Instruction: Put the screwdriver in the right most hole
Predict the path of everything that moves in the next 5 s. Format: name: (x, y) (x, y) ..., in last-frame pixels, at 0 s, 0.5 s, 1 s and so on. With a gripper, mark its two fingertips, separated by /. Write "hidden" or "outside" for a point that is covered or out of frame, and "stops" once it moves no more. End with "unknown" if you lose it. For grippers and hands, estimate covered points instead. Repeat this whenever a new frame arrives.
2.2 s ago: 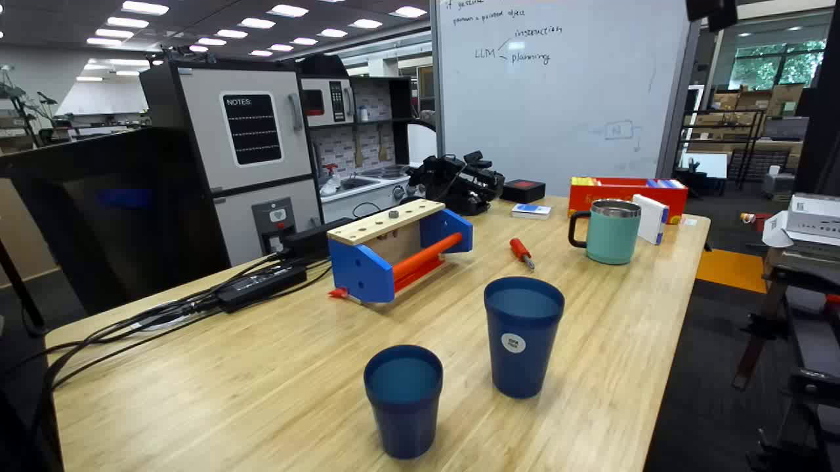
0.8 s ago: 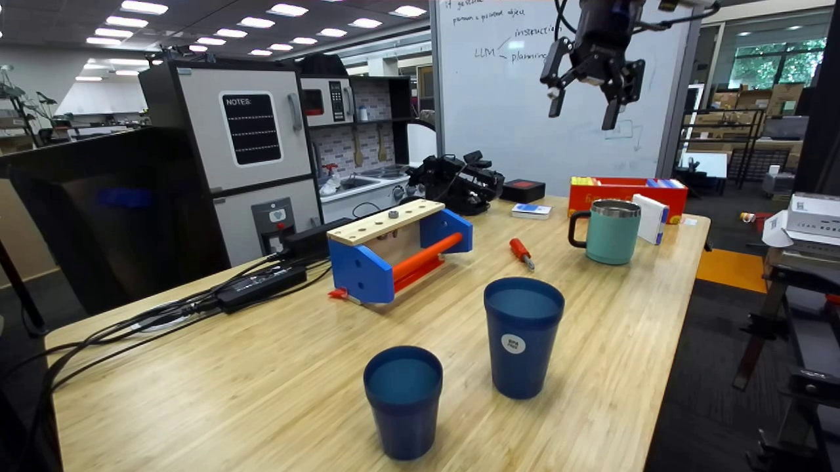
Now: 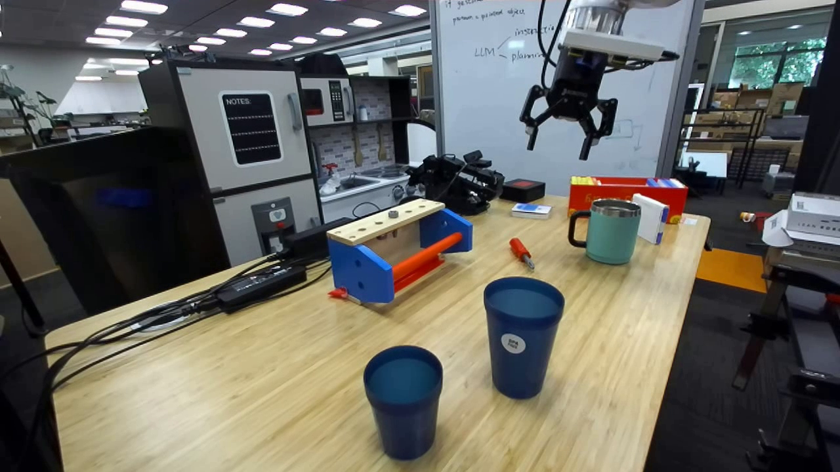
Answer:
gripper: (580, 159)/(532, 150) (559, 174)/(515, 171) (547, 200)/(506, 201) (542, 213)/(504, 216) (542, 218)/(503, 222) (542, 236)/(504, 240) (530, 242)/(493, 245) (536, 249)/(502, 243) (543, 241)/(507, 236) (540, 234)/(499, 234) (549, 247)/(511, 254)

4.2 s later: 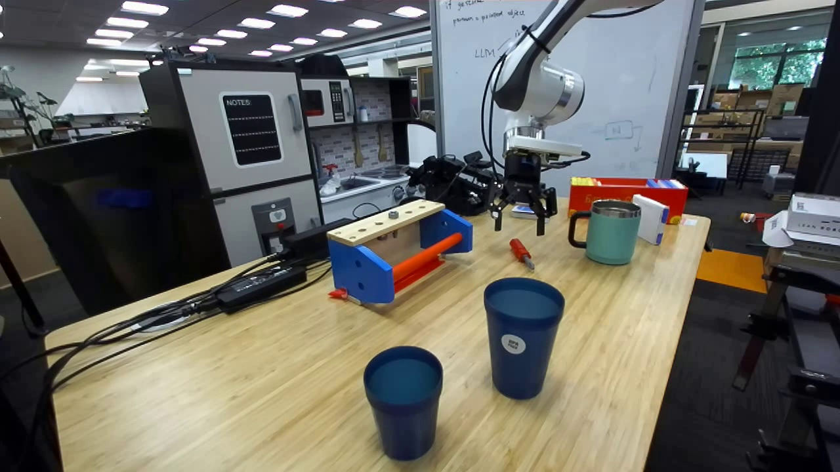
red-handled screwdriver: (522, 253) (522, 253) (522, 253) (523, 253) (526, 246) (524, 209) (508, 175) (495, 148) (491, 134) (495, 127) (501, 120)
gripper: (539, 236)/(501, 232) (547, 239)/(506, 242) (542, 246)/(508, 252) (524, 249)/(509, 250) (523, 246)/(512, 247) (524, 205)/(513, 205) (507, 164)/(495, 165) (499, 134)/(487, 136) (491, 114)/(479, 115) (496, 121)/(483, 123) (503, 117)/(490, 120)

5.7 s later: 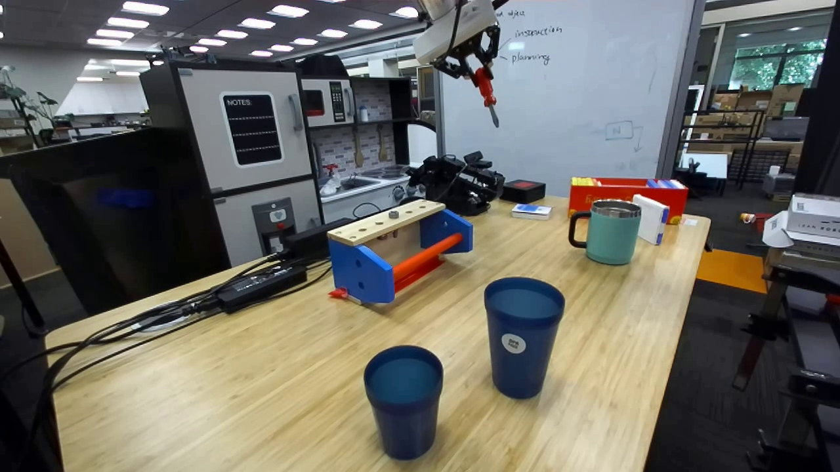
red-handled screwdriver: (487, 96) (443, 89) (400, 77) (381, 68) (406, 71) (458, 82) (464, 58) (423, 82) (412, 120) (419, 147) (426, 150)
gripper: (488, 76)/(477, 82) (444, 76)/(433, 83) (391, 46)/(380, 53) (369, 38)/(357, 43) (396, 43)/(383, 46) (461, 58)/(448, 61) (472, 26)/(460, 30) (418, 52)/(406, 53) (402, 99)/(391, 99) (420, 126)/(408, 127) (424, 124)/(412, 126)

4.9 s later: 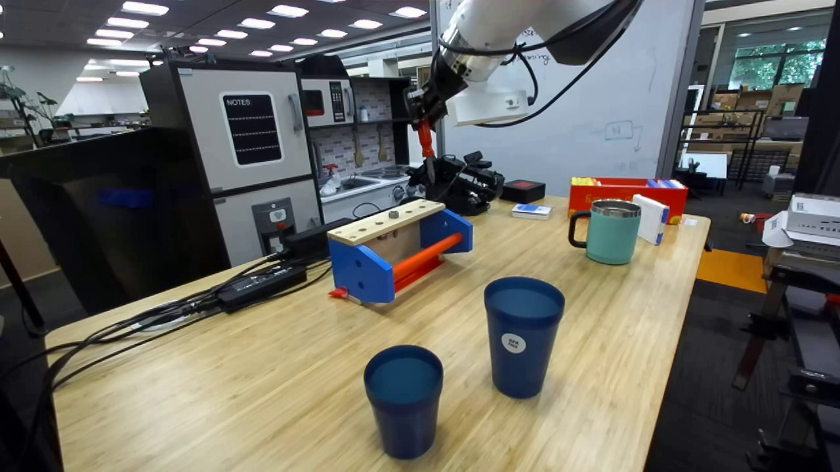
red-handled screwdriver: (427, 149) (424, 152) (418, 151) (412, 149) (407, 155) (410, 171) (419, 176) (421, 177) (420, 178) (422, 190) (423, 194)
gripper: (424, 125)/(413, 127) (421, 127)/(410, 130) (420, 127)/(409, 129) (416, 122)/(404, 125) (407, 132)/(395, 133) (408, 153)/(396, 155) (417, 153)/(406, 155) (421, 155)/(409, 156) (419, 154)/(408, 156) (425, 151)/(401, 154) (434, 150)/(397, 155)

